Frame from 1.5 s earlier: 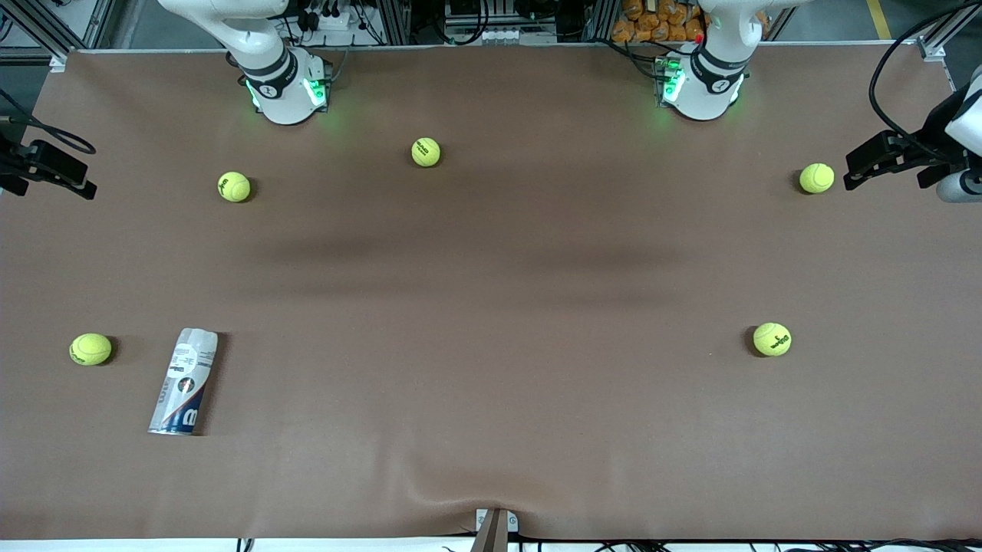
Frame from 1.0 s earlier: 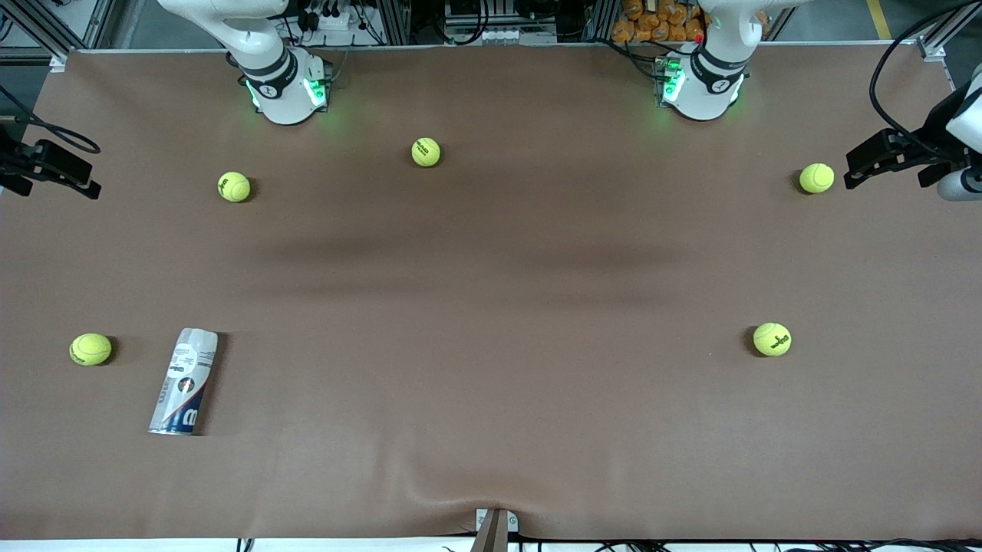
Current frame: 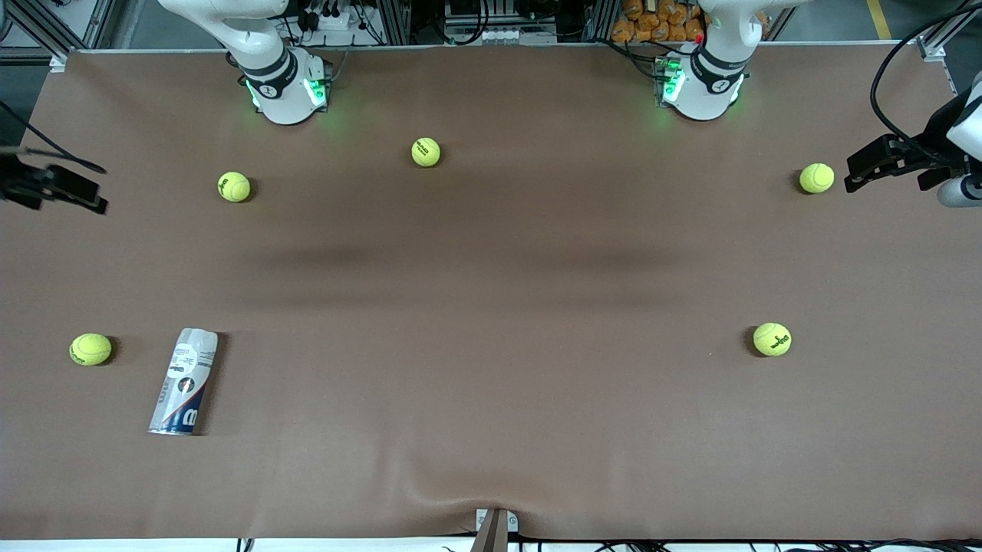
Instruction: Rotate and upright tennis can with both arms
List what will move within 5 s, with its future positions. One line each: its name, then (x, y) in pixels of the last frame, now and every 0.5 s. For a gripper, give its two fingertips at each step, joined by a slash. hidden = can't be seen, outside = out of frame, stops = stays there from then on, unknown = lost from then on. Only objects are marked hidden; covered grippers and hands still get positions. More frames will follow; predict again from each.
white and blue tennis can: (184, 382) (184, 382) (184, 382) (184, 382) (184, 382) (183, 383) (177, 398) (273, 385) (437, 336) (485, 300) (495, 303)
robot's left gripper: (850, 187)/(917, 185) (849, 189)/(916, 186) (847, 190)/(914, 188) (848, 191)/(915, 188) (847, 193)/(913, 190) (846, 194)/(913, 191) (847, 194)/(913, 191) (848, 194)/(914, 191) (848, 194)/(914, 191) (848, 195)/(914, 192) (837, 201)/(901, 199)
robot's right gripper: (43, 204)/(103, 208) (97, 270)/(149, 274) (137, 329)/(180, 335) (155, 352)/(196, 357) (175, 360)/(214, 365) (183, 367)/(210, 370) (168, 382)/(190, 379) (270, 384)/(290, 370) (419, 342)/(428, 321) (474, 313)/(474, 293) (482, 324)/(482, 297)

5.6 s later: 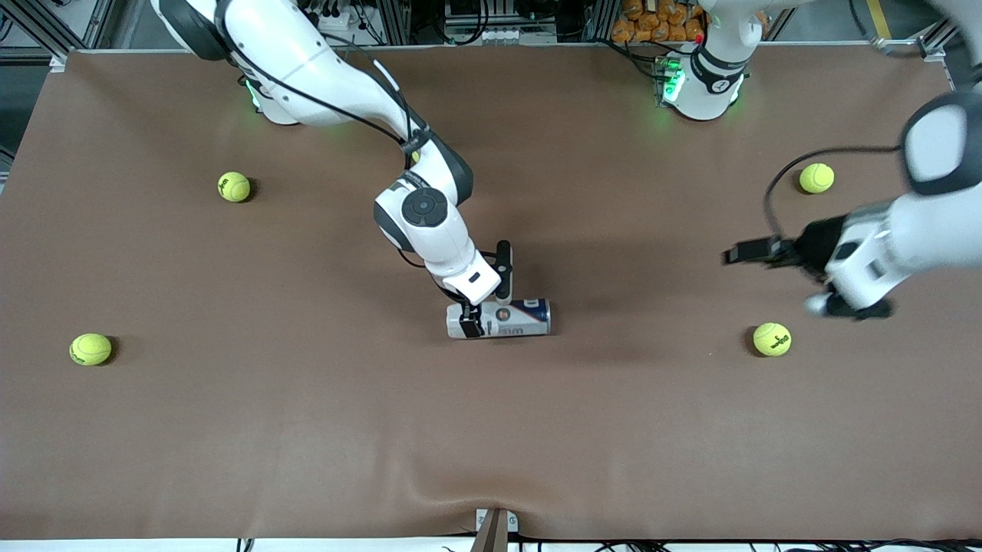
white and blue tennis can: (499, 319) (500, 351) (502, 383) (502, 382) (499, 376) (486, 364) (488, 362) (491, 337) (483, 298) (497, 296) (500, 296)
robot's left gripper: (727, 258)/(769, 261) (626, 304)/(653, 299) (584, 341)/(601, 326) (575, 382)/(585, 368) (546, 391)/(555, 381) (517, 376)/(524, 368) (519, 376)/(520, 375) (516, 347)/(518, 347) (464, 286)/(467, 286) (480, 286)/(483, 286) (478, 284)/(483, 285)
robot's right gripper: (480, 333)/(481, 295) (454, 328)/(468, 288) (295, 381)/(337, 346) (185, 311)/(238, 291) (63, 237)/(121, 231) (41, 192)/(98, 196) (32, 186)/(91, 190) (23, 185)/(86, 190) stops

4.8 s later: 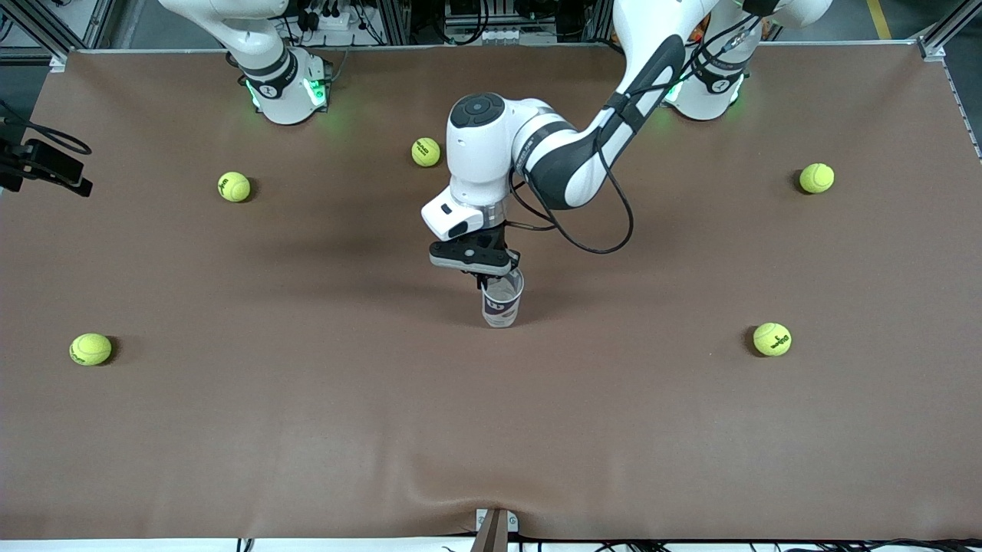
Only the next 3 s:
robot's left gripper: (479, 285)/(482, 285) (467, 283)/(493, 287) (481, 273)/(537, 275) (653, 273)/(717, 270) (779, 251)/(848, 250) (819, 221)/(888, 219) (821, 208)/(888, 205)

